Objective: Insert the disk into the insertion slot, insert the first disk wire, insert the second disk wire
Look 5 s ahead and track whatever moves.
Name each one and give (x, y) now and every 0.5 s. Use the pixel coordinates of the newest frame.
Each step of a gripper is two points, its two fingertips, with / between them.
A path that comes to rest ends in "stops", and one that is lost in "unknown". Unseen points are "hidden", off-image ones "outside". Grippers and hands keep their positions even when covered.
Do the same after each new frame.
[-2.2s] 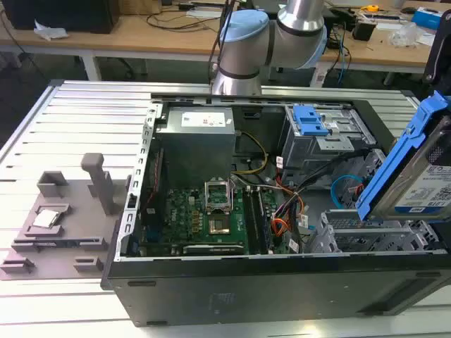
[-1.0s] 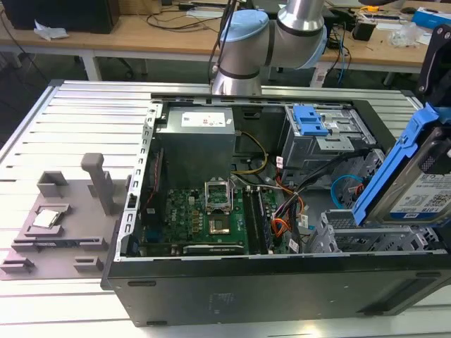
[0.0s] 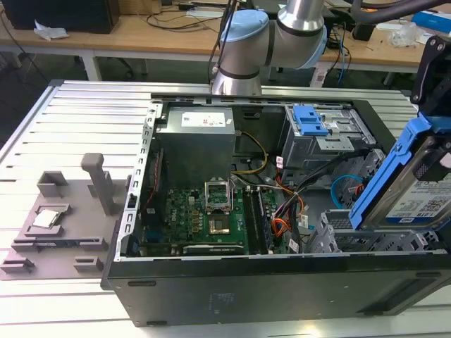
hard disk in blue caddy: (424, 177) (421, 179) (420, 181) (418, 183) (416, 184) (412, 182) (408, 181) (404, 180) (400, 179) (397, 181) (394, 182)
gripper: (408, 154)/(422, 174) (406, 156)/(420, 176) (405, 159)/(418, 178) (403, 160)/(416, 180) (402, 162)/(415, 182) (400, 164)/(413, 184) (398, 167)/(410, 187) (392, 164)/(404, 183) (383, 157)/(394, 176) (379, 157)/(390, 175) (376, 161)/(386, 179)

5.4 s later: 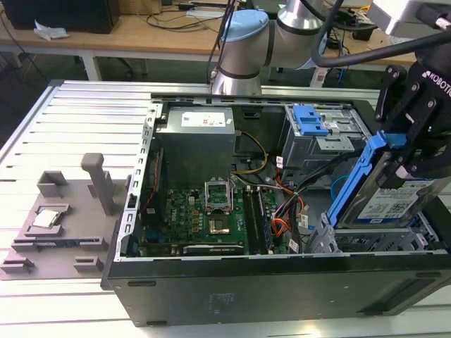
hard disk in blue caddy: (391, 184) (388, 188) (385, 193) (382, 197) (379, 201) (377, 204) (374, 207) (372, 210) (369, 214) (366, 219) (362, 225)
gripper: (374, 164)/(384, 182) (372, 167)/(382, 184) (369, 171)/(379, 189) (366, 176)/(375, 194) (364, 179)/(373, 197) (362, 182)/(371, 199) (360, 185)/(368, 203) (358, 188)/(366, 206) (356, 191)/(364, 209) stops

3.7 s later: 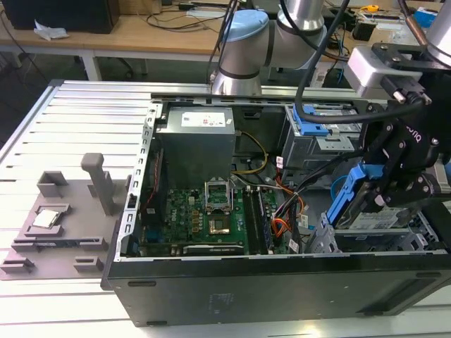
hard disk in blue caddy: (371, 211) (368, 216) (364, 221) (361, 227) (357, 232) stops
gripper: (357, 189)/(365, 207) (356, 191)/(364, 209) (356, 191)/(364, 209) (355, 189)/(365, 211) (359, 200)/(360, 201) (359, 200)/(360, 200) (364, 200)/(364, 200) (372, 200)/(372, 200) (375, 201)/(375, 202) (376, 204)/(376, 204) (376, 206)/(376, 206)

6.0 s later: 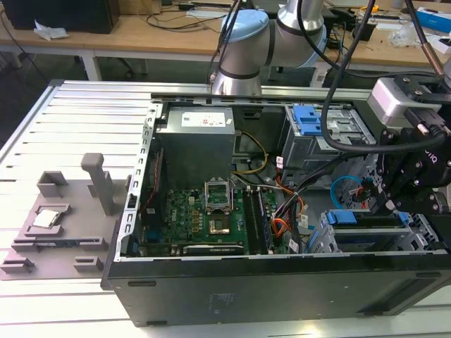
gripper: (376, 209)/(376, 210) (376, 209)/(376, 210) (376, 209)/(377, 210) (374, 202)/(381, 215) (375, 195)/(382, 208) (374, 190)/(380, 202) (372, 184)/(378, 196) (374, 182)/(380, 194) (374, 185)/(380, 197) (373, 187)/(379, 198) (375, 190)/(377, 195)

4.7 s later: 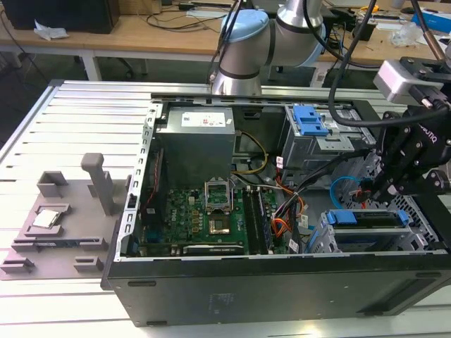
multicolored disk power wire with black connector: (361, 195) (360, 195) (363, 194) (367, 195) (371, 199) (376, 203) (377, 206) (375, 206) stops
gripper: (373, 187)/(379, 198) (375, 191)/(377, 195) (376, 191)/(378, 195) (385, 191)/(387, 195) (389, 197)/(391, 201) (393, 205)/(395, 209) (394, 209)/(397, 213) (390, 211)/(392, 215) stops

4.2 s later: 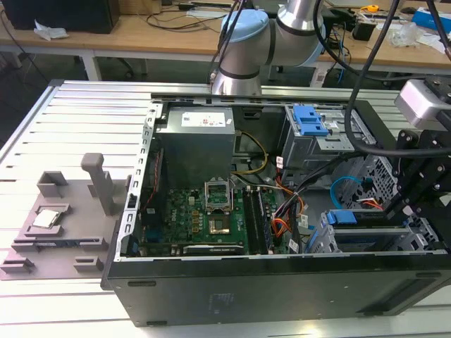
multicolored disk power wire with black connector: (375, 206) (374, 207) (373, 207) (371, 207) (371, 207) (371, 207) (367, 203) stops
gripper: (389, 211)/(392, 215) (388, 211)/(391, 216) (387, 213)/(389, 217) (385, 214)/(388, 219) (384, 215)/(387, 220) (383, 215)/(386, 219) (381, 209)/(383, 213) (378, 204)/(380, 208) (380, 204)/(382, 208) (379, 205)/(381, 209) (378, 207)/(380, 211)

